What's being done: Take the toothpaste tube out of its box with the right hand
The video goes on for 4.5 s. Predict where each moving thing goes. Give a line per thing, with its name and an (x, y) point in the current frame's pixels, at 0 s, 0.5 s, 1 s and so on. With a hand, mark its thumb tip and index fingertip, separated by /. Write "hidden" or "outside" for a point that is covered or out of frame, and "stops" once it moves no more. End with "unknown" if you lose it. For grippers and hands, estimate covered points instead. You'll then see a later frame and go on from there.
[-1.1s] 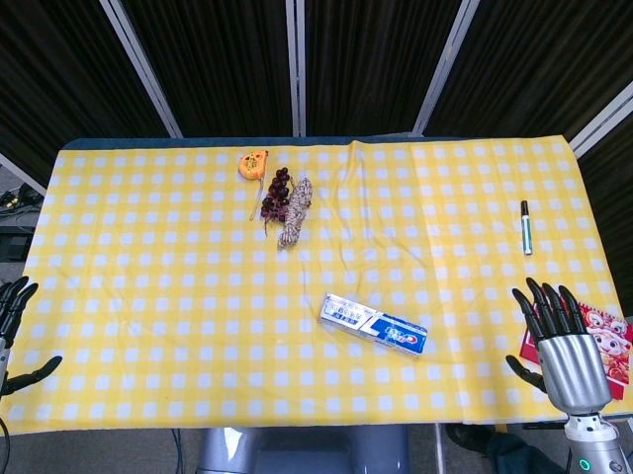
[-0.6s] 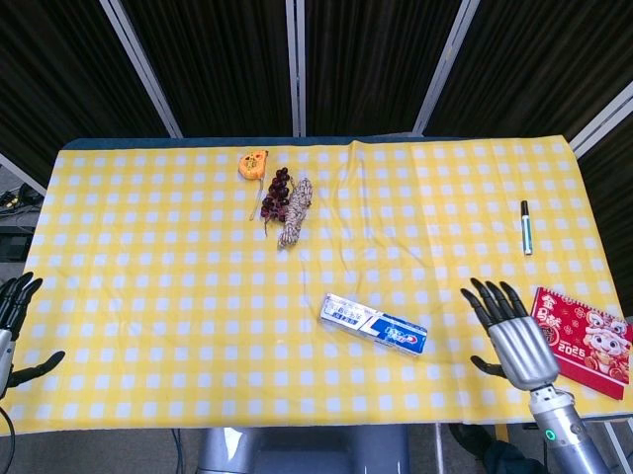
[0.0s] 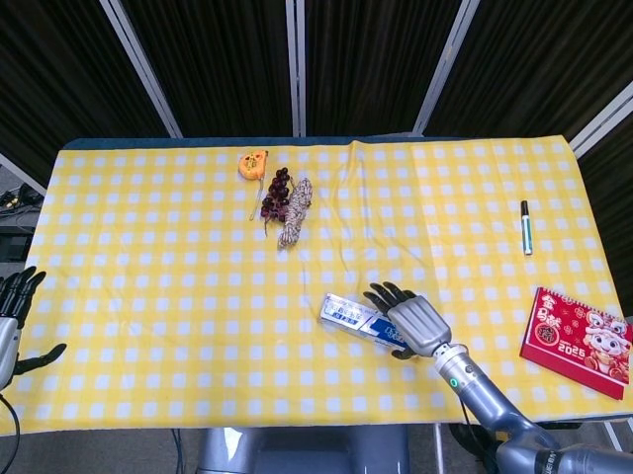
blue and white toothpaste box: (373, 325) (372, 325) (372, 320) (384, 297) (411, 257) (429, 231) (448, 222) (444, 245) (397, 310) (381, 332)
toothpaste tube with white cap: hidden hidden hidden hidden hidden (375, 251) (381, 261) (393, 276) stops
right robot hand: (393, 354)/(364, 293) (379, 344)/(357, 291) (375, 335)/(358, 296) (390, 313)/(374, 280) (430, 272)/(430, 254) (440, 249)/(430, 236) (459, 237)/(458, 222) (446, 259)/(441, 236) (394, 319)/(365, 288) (419, 331)/(382, 287)

